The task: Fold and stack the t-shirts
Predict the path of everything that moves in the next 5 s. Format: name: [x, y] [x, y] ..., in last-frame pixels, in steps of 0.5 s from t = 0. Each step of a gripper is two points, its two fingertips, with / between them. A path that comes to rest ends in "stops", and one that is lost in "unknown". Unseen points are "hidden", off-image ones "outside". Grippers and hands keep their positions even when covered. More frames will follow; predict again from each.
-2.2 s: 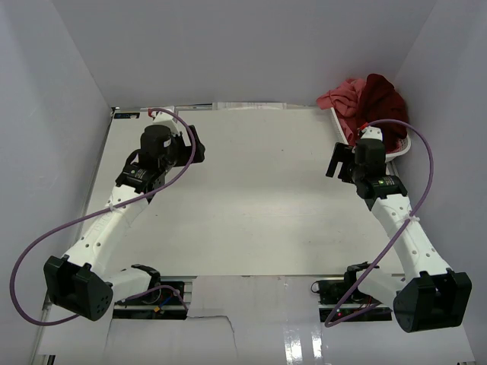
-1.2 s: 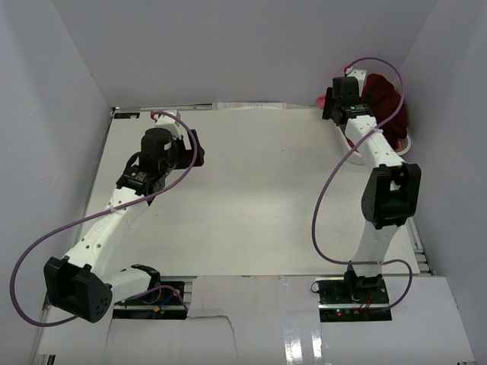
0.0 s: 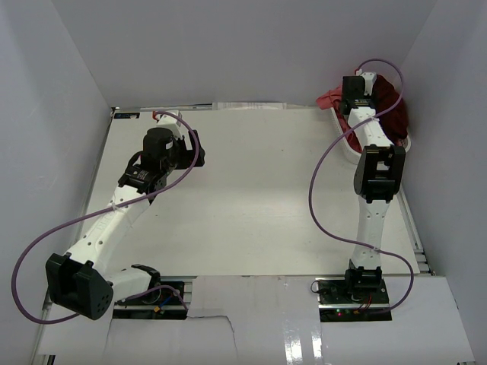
dark red t-shirt: [381, 113] [381, 112] [360, 105] [292, 125] [233, 214] [245, 214] stops
robot's left gripper: [178, 153]/[203, 152] [177, 153]/[202, 151] [177, 153]/[202, 151] [177, 153]/[202, 152] [166, 154]/[192, 150] [165, 157]/[191, 153] [165, 163]/[187, 155] [151, 172]/[168, 156] stops
robot's right gripper: [361, 116]/[373, 118] [361, 117]/[362, 117] [351, 105]/[351, 105] [287, 77]/[287, 77] [290, 183]/[290, 183] [296, 166]/[320, 164] [252, 226]/[265, 217] [208, 241]/[216, 230] [196, 243]/[204, 233] [200, 235]/[200, 235] [207, 216]/[207, 216]

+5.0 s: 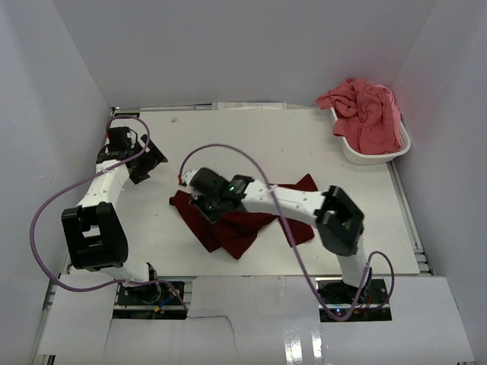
dark red t-shirt: [244, 213] [252, 204] [254, 202] [255, 202] [256, 201] [242, 176] [224, 155] [234, 179] [239, 186] stops
robot's left gripper: [150, 175]/[167, 160] [189, 179]/[208, 172] [207, 207]/[221, 202] [202, 212]/[217, 207] [213, 211]/[213, 211] [209, 161]/[209, 161] [144, 132]/[144, 132] [152, 184]/[171, 169] [193, 215]/[214, 208] [187, 227]/[211, 222] [185, 181]/[209, 179]
robot's right gripper: [207, 216]/[207, 216] [289, 151]/[289, 151] [291, 169]/[291, 169] [290, 170]/[290, 170] [291, 171]/[291, 171] [296, 150]/[296, 150] [320, 106]/[320, 106] [319, 184]/[319, 184] stops

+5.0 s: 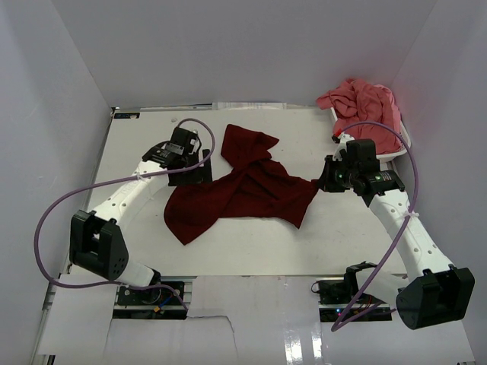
dark red t-shirt: [239, 186] [239, 186] [239, 186] [239, 186] [242, 181] [237, 179] [237, 179] [237, 179] [237, 179] [240, 179] [246, 178]
robot's left gripper: [186, 184]/[210, 182] [180, 220]/[203, 220] [178, 235]/[198, 235] [196, 237]/[196, 237] [165, 162]/[165, 162] [162, 172]/[175, 156] [174, 197]/[198, 194] [172, 208]/[195, 206] [179, 204]/[202, 201] [192, 203]/[199, 202] [200, 187]/[200, 187]
robot's right gripper: [317, 184]/[317, 184] [316, 185]/[316, 185] [315, 187]/[315, 187] [314, 187]/[314, 187] [314, 187]/[314, 187] [313, 187]/[313, 187] [311, 188]/[311, 188] [311, 188]/[311, 188] [311, 188]/[311, 188] [311, 188]/[311, 188] [311, 169]/[311, 169]

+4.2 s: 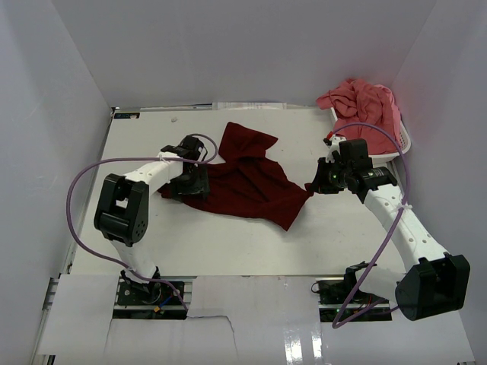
dark red t-shirt: [237, 179] [243, 178] [248, 178] [264, 172] [260, 171] [259, 172] [258, 173] stops
robot's left gripper: [182, 201]/[203, 198] [196, 202]/[196, 202] [201, 173]/[201, 173] [209, 163]/[220, 158] [197, 148]/[219, 145] [203, 167]/[224, 175] [216, 167]/[233, 178] [216, 165]/[231, 176] [223, 168]/[236, 177] [223, 169]/[235, 177] [219, 170]/[228, 176]
robot's right gripper: [311, 188]/[311, 188] [309, 188]/[309, 188] [324, 143]/[324, 143] [325, 99]/[325, 99] [321, 105]/[321, 105] [317, 115]/[317, 115] [315, 118]/[315, 118] [315, 120]/[315, 120] [315, 121]/[315, 121] [314, 123]/[314, 123] [314, 125]/[314, 125]

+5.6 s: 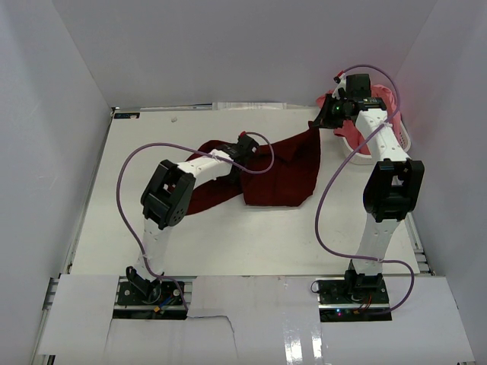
dark red t-shirt: [251, 172] [248, 171] [247, 171] [243, 168] [232, 158] [221, 148] [249, 203] [245, 203] [241, 175] [237, 147] [245, 171]
robot's left gripper: [214, 170]/[223, 176] [212, 171]/[215, 172] [208, 171]/[216, 175] [213, 173]/[213, 173] [155, 116]/[155, 116] [124, 107]/[124, 107] [85, 163]/[85, 163] [107, 101]/[107, 101] [147, 72]/[147, 72] [162, 139]/[162, 139] [165, 192]/[165, 192]
robot's right gripper: [313, 125]/[313, 125] [313, 125]/[313, 125] [313, 125]/[313, 125] [313, 125]/[313, 125] [316, 100]/[316, 100] [338, 84]/[338, 84] [402, 179]/[402, 179] [370, 66]/[370, 66] [346, 24]/[346, 24] [325, 127]/[325, 127] [316, 198]/[316, 198]

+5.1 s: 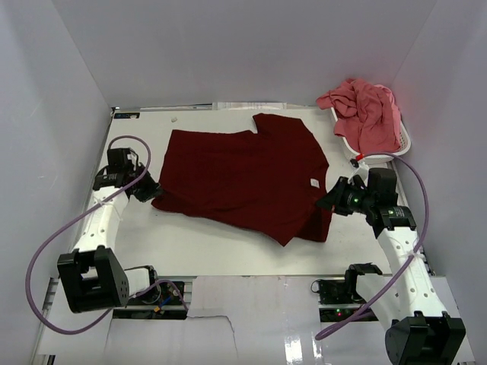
dark red t-shirt: [247, 176] [246, 190] [245, 187] [244, 184] [244, 183] stops
robot's left gripper: [163, 191]/[163, 191] [166, 212]/[166, 212] [163, 194]/[163, 194] [164, 190]/[164, 190] [163, 185]/[163, 185] [163, 181]/[163, 181] [164, 183]/[164, 183] [158, 184]/[174, 170] [168, 166]/[188, 155] [180, 186]/[198, 172] [188, 186]/[205, 173]
robot's right gripper: [316, 202]/[316, 202] [315, 224]/[315, 224] [318, 207]/[318, 207] [315, 193]/[315, 193] [311, 188]/[311, 188] [311, 181]/[311, 181] [308, 175]/[308, 175] [295, 160]/[315, 164] [283, 195]/[299, 196] [270, 212]/[280, 211] [274, 209]/[284, 207]

